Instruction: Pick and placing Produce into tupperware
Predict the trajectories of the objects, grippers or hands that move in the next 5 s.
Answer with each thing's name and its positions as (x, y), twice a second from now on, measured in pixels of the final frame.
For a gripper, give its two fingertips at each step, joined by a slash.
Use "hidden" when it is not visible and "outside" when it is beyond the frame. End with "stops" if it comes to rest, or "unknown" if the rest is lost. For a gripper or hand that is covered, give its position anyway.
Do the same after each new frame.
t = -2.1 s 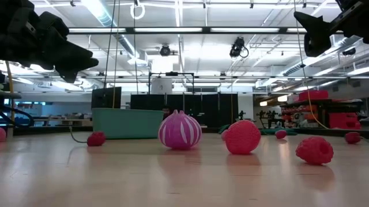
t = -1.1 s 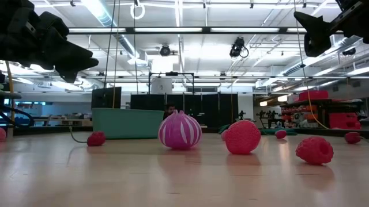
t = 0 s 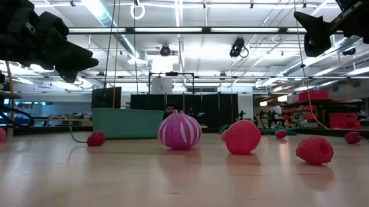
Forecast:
robot's left gripper: (97, 65)/(92, 57) (97, 65)/(92, 57) (97, 65)/(92, 57) (98, 62)/(92, 54) (98, 61)/(95, 50) (89, 4)/outside outside outside (129, 63)/(129, 61) (74, 100)/(68, 94) (71, 124)/(66, 122)
robot's right gripper: outside/(294, 15) outside/(294, 15) outside/(294, 15) outside/(294, 15) outside/(294, 15) outside/(292, 13) outside/(291, 23) outside/(291, 20) (317, 3)/(292, 16) stops

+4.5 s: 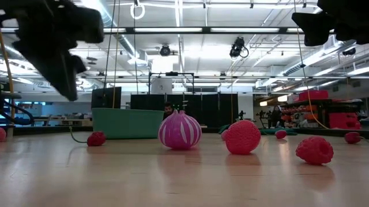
red berry with long stem: (96, 139) (96, 139) (96, 139) (96, 139) (128, 104) (136, 74) (118, 108) hidden hidden hidden hidden
robot's left gripper: (74, 100)/(68, 94) (71, 124)/(66, 122) (72, 143)/(67, 144) (75, 140)/(71, 141) (97, 118)/(97, 118) (119, 73)/(119, 73) (101, 105)/(101, 105) (95, 103)/(96, 103) (64, 68)/(65, 68) (9, 82)/(16, 88) outside
robot's right gripper: (317, 3)/(292, 16) (317, 5)/(292, 18) (317, 7)/(292, 20) (317, 8)/(292, 19) (317, 8)/(292, 19) (317, 8)/(292, 19) (317, 9)/(292, 19) (317, 9)/(292, 20) (317, 9)/(292, 20) (318, 25)/(292, 32) (318, 25)/(292, 32)

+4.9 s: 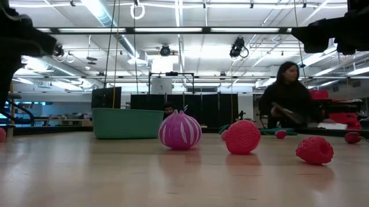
small pink fruit: (1, 135) (1, 135) (31, 119) (60, 103) (98, 88) hidden hidden hidden hidden hidden hidden
robot's left gripper: outside outside outside (6, 131)/(11, 132) (105, 87)/(110, 86) (122, 110)/(127, 109) (115, 120)/(122, 119) (151, 80)/(158, 76) (181, 35)/(187, 31) stops
robot's right gripper: (318, 25)/(292, 32) (318, 25)/(292, 32) (318, 25)/(292, 32) (317, 26)/(292, 31) (317, 27)/(292, 28) (316, 20)/(292, 23) (316, 20)/(292, 23) (322, 14)/(293, 29) (322, 60)/(298, 78) (290, 81)/(289, 90) (284, 88)/(285, 89)

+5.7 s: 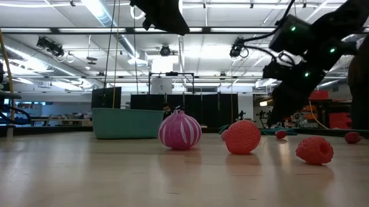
red cherry: (281, 134) (281, 134) (271, 125) (219, 85) (171, 76) hidden hidden hidden hidden hidden hidden
robot's left gripper: (185, 33)/(189, 31) (184, 35)/(188, 33) (186, 31)/(190, 29) (183, 10)/(185, 10) (162, 8)/(163, 8) (156, 21)/(157, 21) (156, 20)/(157, 20) (155, 24)/(155, 24) (153, 26)/(154, 26) stops
robot's right gripper: (268, 127)/(273, 121) (262, 140)/(267, 134) (264, 135)/(265, 135) (211, 75)/(211, 75) (146, 77)/(146, 77) (127, 116)/(127, 116) (143, 106)/(146, 107) (253, 54)/(254, 58) outside outside (364, 140)/outside

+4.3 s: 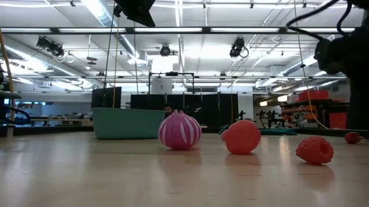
dark red cherry: (352, 137) (352, 137) (352, 137) (304, 112) (216, 27) hidden hidden hidden hidden hidden hidden
robot's left gripper: (153, 26)/(155, 26) (153, 26)/(154, 26) (153, 27)/(154, 26) (153, 27)/(154, 26) (154, 25)/(155, 25) (153, 26)/(154, 26) (151, 29)/(152, 30) (150, 31)/(151, 32) (147, 35)/(148, 35) stops
robot's right gripper: (366, 119)/outside (367, 135)/outside (358, 147)/(365, 146) (302, 123)/(302, 123) (206, 37)/(206, 37) (149, 89)/(150, 89) (136, 103)/(137, 104) (159, 85)/(161, 85) (270, 30)/(270, 31) outside outside

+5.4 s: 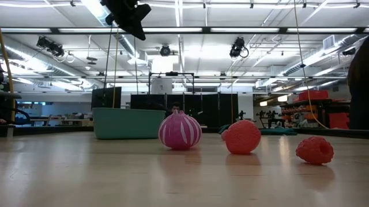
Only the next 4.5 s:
robot's left gripper: (144, 39)/(145, 39) (143, 39)/(144, 39) (143, 40)/(144, 40) (143, 40)/(144, 40) (143, 40)/(144, 40) (143, 40)/(144, 40) (142, 41)/(143, 41) (136, 49)/(137, 49) (135, 50)/(136, 51) (143, 52)/(143, 52)
robot's right gripper: outside outside outside outside outside (234, 69)/(234, 69) (155, 63)/(155, 63) (134, 94)/(135, 94) (134, 97)/(135, 98) (158, 88)/(160, 90)

